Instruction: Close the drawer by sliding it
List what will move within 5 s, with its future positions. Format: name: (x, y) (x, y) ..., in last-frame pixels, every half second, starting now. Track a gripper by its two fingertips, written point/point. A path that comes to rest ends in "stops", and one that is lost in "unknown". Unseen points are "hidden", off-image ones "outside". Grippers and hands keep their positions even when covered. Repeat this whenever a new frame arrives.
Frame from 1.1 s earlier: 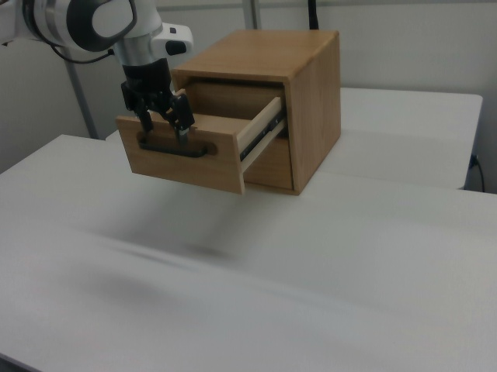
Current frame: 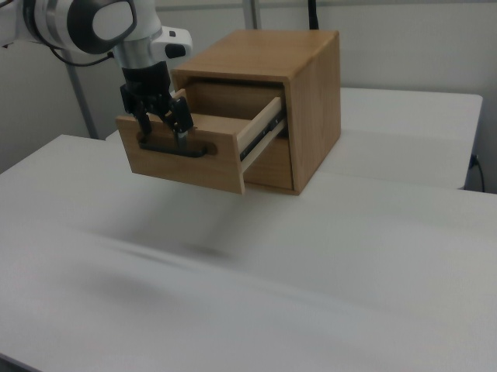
wooden drawer with black handle: (202, 138) (202, 138) (202, 138) (203, 137) (207, 133) (212, 129) (221, 121) (229, 114) (231, 111) (234, 109) (235, 108)
gripper: (182, 145)/(150, 134) (184, 147)/(150, 137) (177, 159)/(151, 154) (153, 170)/(153, 170) (164, 165)/(164, 165) (180, 147)/(180, 147) (204, 132)/(204, 132) (216, 120)/(216, 120) (219, 105)/(219, 105) (222, 101)/(222, 101) (218, 99)/(218, 99)

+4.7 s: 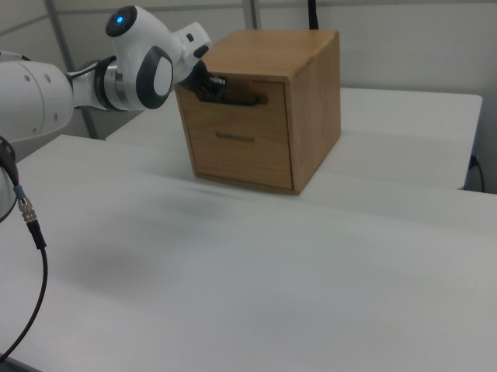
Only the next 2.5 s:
gripper: (222, 97)/(222, 97) (207, 112)/(207, 112) (174, 130)/(174, 130) (155, 143)/(155, 143) (161, 146)/(157, 145) (182, 145)/(151, 136)

